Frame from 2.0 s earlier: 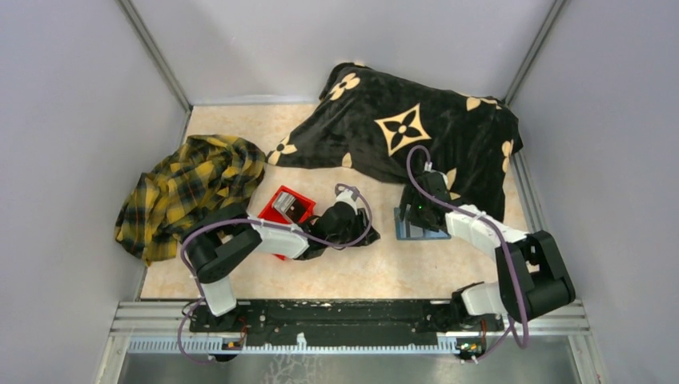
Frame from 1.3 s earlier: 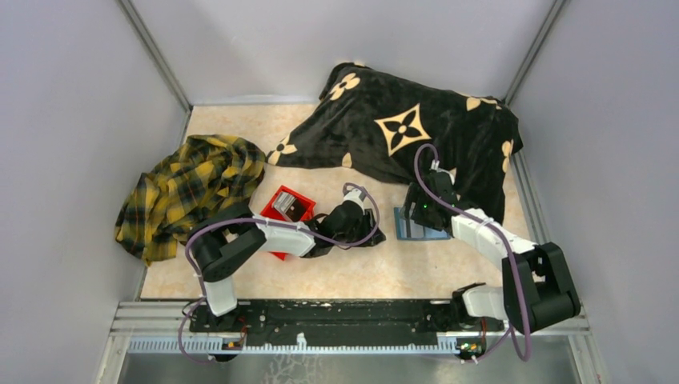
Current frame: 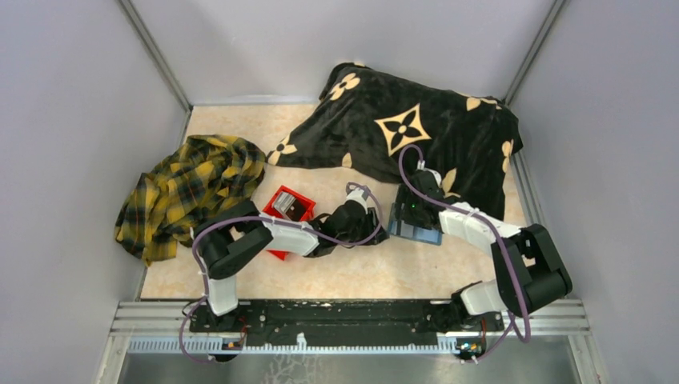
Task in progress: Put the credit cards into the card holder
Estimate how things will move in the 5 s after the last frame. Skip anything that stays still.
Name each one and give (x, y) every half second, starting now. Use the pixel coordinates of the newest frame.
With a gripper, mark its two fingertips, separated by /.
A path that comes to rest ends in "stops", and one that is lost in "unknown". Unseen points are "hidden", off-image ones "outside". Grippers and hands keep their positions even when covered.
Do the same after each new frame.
blue card holder: (416, 224) (411, 223) (406, 222) (404, 222) (403, 222) (402, 221) (401, 221) (397, 217) stops
robot's left gripper: (381, 235)/(388, 235) (385, 246)/(387, 247) (391, 235)/(392, 235) (391, 234)/(392, 234) (386, 230)/(387, 230) (384, 225)/(386, 225) (378, 223)/(381, 224) (348, 205)/(353, 205) (358, 206)/(363, 207) (362, 215)/(367, 216) (351, 210)/(357, 211)
robot's right gripper: (393, 216)/(413, 221) (390, 214)/(408, 220) (387, 214)/(402, 220) (386, 215)/(401, 221) (384, 214)/(399, 220) (383, 213)/(398, 219) (382, 213)/(397, 219) (377, 209)/(392, 216) stops

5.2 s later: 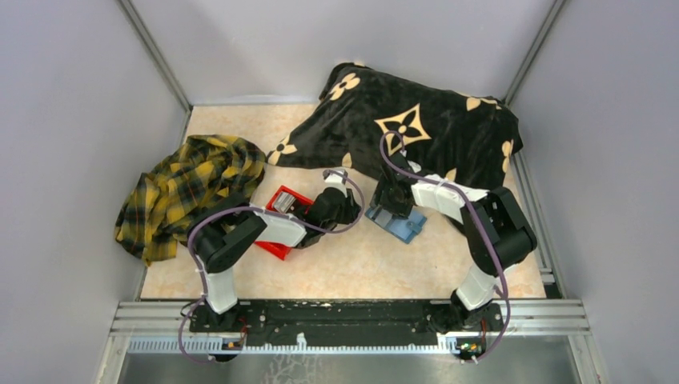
robot's left gripper: (353, 206)/(359, 206) (360, 204)/(365, 204) (362, 211)/(366, 212) (355, 216)/(359, 217) (347, 221)/(352, 221) (361, 233)/(366, 233) (369, 226)/(374, 227) (370, 219)/(375, 220) (370, 216)/(375, 217) (370, 214)/(375, 215) (364, 209)/(369, 210)
robot's right gripper: (375, 208)/(394, 215) (378, 209)/(393, 215) (379, 210)/(392, 215) (373, 205)/(387, 210) (374, 193)/(393, 199) (397, 189)/(398, 189) (396, 190)/(396, 190) stops

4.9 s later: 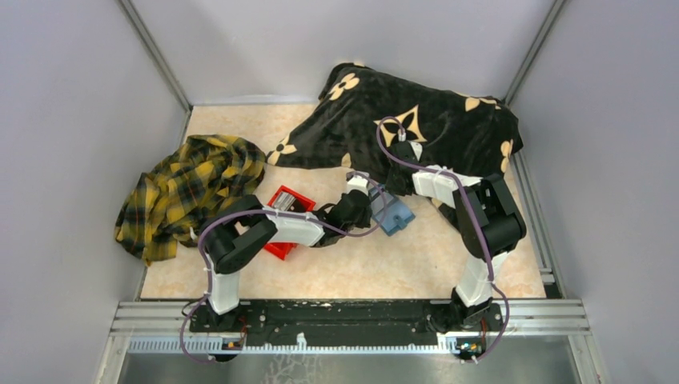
blue card holder: (388, 209) (387, 209) (385, 209) (385, 209) (385, 209) (382, 207) (378, 207) (374, 208) stops
robot's left gripper: (365, 209)/(370, 210) (360, 206)/(365, 207) (344, 207)/(353, 209) (342, 184)/(354, 185) (353, 182)/(364, 184) (352, 186)/(362, 188) (347, 198)/(357, 199) (345, 208)/(354, 208) (342, 221)/(352, 221) (328, 229)/(340, 228) (325, 228)/(337, 227)
robot's right gripper: (391, 191)/(391, 191) (391, 191)/(391, 191) (391, 193)/(397, 194) (402, 196)/(408, 197) (409, 230)/(410, 231) (403, 224)/(404, 225) (401, 215)/(402, 216) (400, 205)/(401, 205) (400, 203)/(409, 204) (382, 189)/(398, 190) (362, 207)/(378, 207)

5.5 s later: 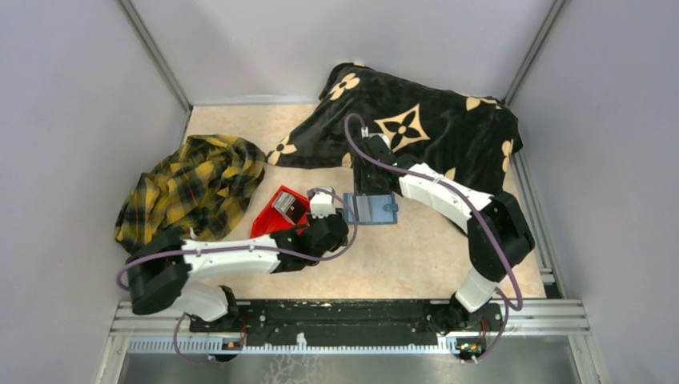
robot's left gripper: (333, 226)/(346, 226) (291, 206)/(318, 204) (273, 188)/(298, 190) (279, 192)/(302, 196) (276, 196)/(300, 201) (275, 202)/(298, 208) (273, 201)/(295, 208) (274, 202)/(293, 208) (274, 200)/(288, 205) (279, 200)/(284, 202) (282, 200)/(282, 200)

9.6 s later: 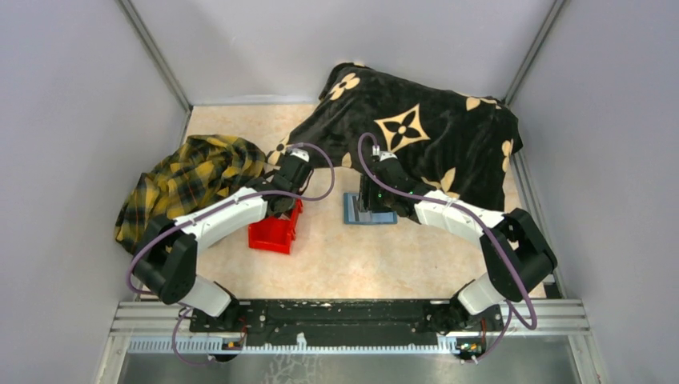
robot's left gripper: (280, 196)/(280, 196) (279, 195)/(279, 196) (278, 196)/(278, 196) (275, 196)/(280, 197) (273, 201)/(282, 203) (271, 199)/(276, 201) (267, 199)/(269, 199) (262, 198)/(268, 200) (268, 201)/(272, 203) stops

